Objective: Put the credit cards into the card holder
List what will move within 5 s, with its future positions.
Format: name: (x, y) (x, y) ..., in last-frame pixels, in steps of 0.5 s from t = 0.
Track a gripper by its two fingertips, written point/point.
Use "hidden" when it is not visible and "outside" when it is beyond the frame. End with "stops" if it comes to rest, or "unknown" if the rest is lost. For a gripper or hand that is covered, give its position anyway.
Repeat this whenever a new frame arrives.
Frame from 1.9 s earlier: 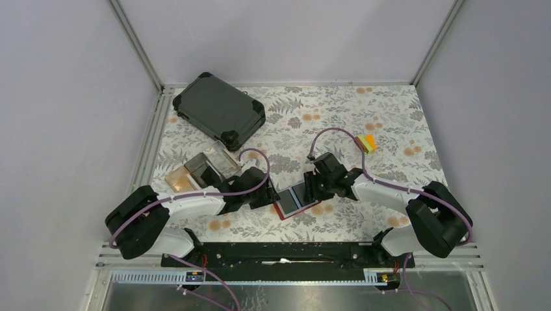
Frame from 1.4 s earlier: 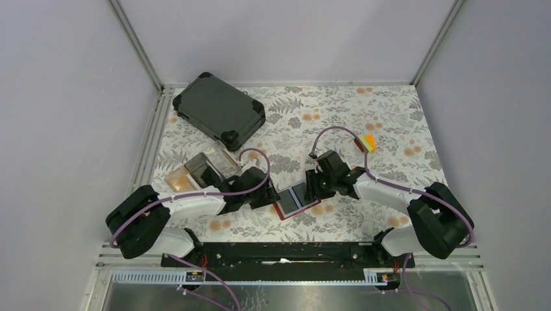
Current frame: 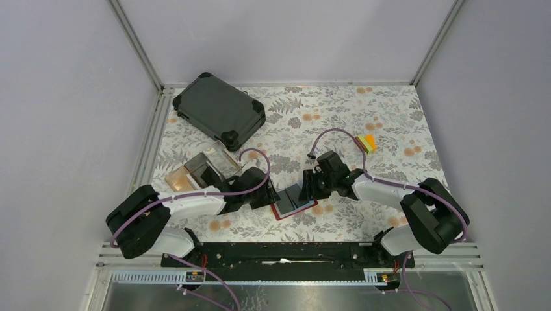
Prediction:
dark grey credit card: (297, 195) (299, 196) (299, 197) (298, 197) (296, 198) (294, 198) (292, 198) (292, 196) (291, 195) (288, 196) (285, 198)

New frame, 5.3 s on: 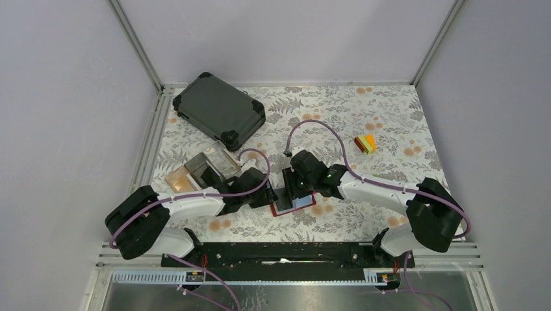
robot's left gripper: (268, 201)/(277, 198) (260, 202)/(269, 199) (250, 200)/(264, 195) (229, 182)/(248, 173) (187, 181)/(204, 164) (190, 189)/(204, 173) (194, 188)/(207, 173) (194, 184)/(205, 172) (196, 181)/(201, 176) (188, 185)/(198, 174) (195, 187)/(204, 176)
robot's right gripper: (285, 195)/(292, 192) (274, 198)/(282, 195) (275, 193)/(284, 190) (283, 199)/(291, 196) (296, 189)/(307, 186) (305, 186)/(316, 184) stops

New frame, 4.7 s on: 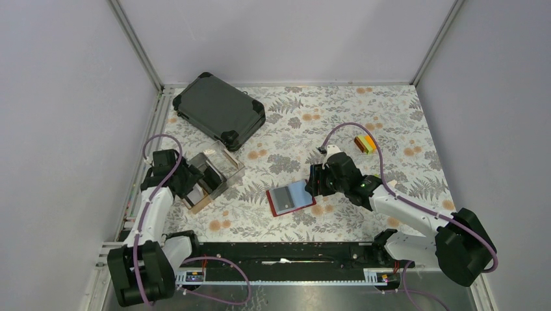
silver credit card with black stripe: (195, 195) (195, 195) (194, 195) (193, 193) (191, 192) (206, 157) (256, 167) (271, 168) (283, 180) (289, 194) (287, 193)
robot's left gripper: (192, 188)/(202, 176) (195, 185)/(202, 176) (195, 184)/(198, 180) (194, 185)/(195, 184) (185, 182)/(186, 181) (201, 161)/(201, 161) (250, 170)/(250, 170) (269, 172)/(269, 172) (259, 195)/(274, 189) (262, 207)/(274, 203) (262, 206)/(271, 202)
robot's right gripper: (306, 188)/(317, 185) (306, 188)/(317, 186) (306, 189)/(317, 187) (305, 190)/(316, 187) (305, 189)/(316, 187) (292, 188)/(303, 186) (278, 177)/(282, 178) (276, 170)/(276, 170) (296, 179)/(296, 179) (299, 192)/(299, 192) (297, 190)/(297, 190)

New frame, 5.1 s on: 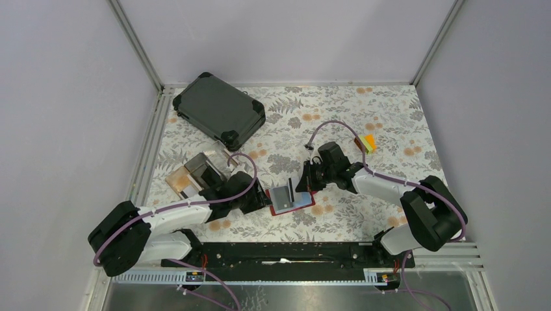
silver credit card with black stripe: (287, 192) (286, 193) (288, 191) (288, 194) (289, 195) (290, 197) (292, 198) (290, 199) (286, 200) (291, 202) (294, 203)
robot's right gripper: (297, 189)/(297, 189) (295, 192)/(295, 192) (297, 189)/(297, 189) (296, 192)/(296, 192) (296, 195)/(296, 195) (293, 196)/(293, 196) (293, 199)/(293, 199) (292, 200)/(292, 200) (286, 200)/(286, 200) (290, 203)/(299, 203) (294, 199)/(306, 197)

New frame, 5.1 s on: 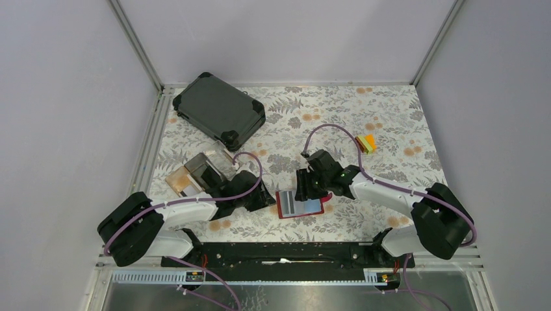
robot's left gripper: (268, 204)/(275, 201) (273, 203)/(277, 202) (275, 203)/(277, 203) (271, 204)/(276, 202) (226, 170)/(245, 160) (186, 184)/(202, 165) (192, 188)/(207, 171) (195, 186)/(207, 171) stops
robot's right gripper: (296, 198)/(306, 196) (297, 205)/(303, 204) (292, 204)/(296, 203) (287, 202)/(294, 201) (291, 188)/(305, 185) (305, 185)/(321, 183) (306, 187)/(323, 185) stops

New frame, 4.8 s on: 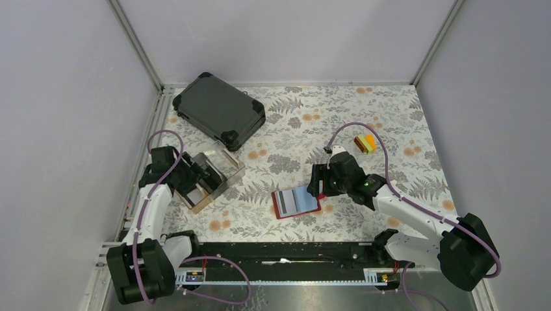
robot's left gripper: (196, 186)/(208, 174) (198, 185)/(204, 179) (199, 184)/(201, 182) (198, 184)/(200, 183) (198, 188)/(203, 181) (199, 184)/(202, 179) (198, 183)/(200, 181) (196, 187)/(197, 186) (188, 181)/(189, 180) (187, 185)/(188, 184) (193, 187)/(194, 185)

